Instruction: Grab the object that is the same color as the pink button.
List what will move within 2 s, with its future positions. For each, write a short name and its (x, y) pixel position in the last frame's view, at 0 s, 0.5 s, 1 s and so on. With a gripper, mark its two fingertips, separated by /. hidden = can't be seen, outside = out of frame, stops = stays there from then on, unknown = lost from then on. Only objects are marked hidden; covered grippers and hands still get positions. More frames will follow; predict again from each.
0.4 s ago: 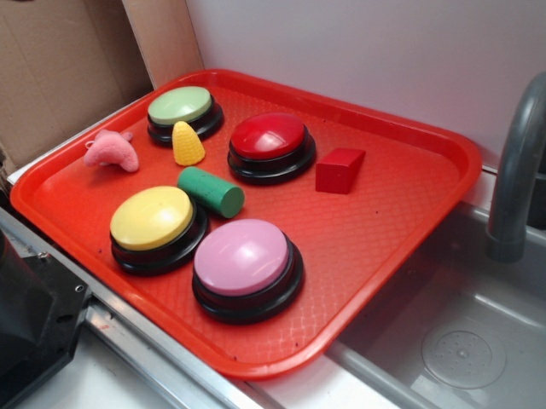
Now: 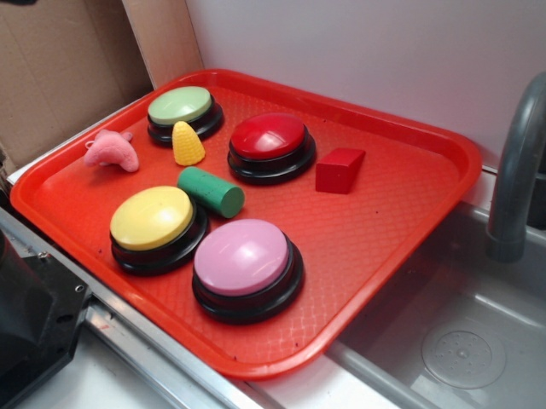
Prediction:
robot's right gripper: outside/(32, 7) (2, 26)/(67, 6) (57, 80)/(117, 51) (98, 141)/(151, 115) (108, 171)/(159, 150)

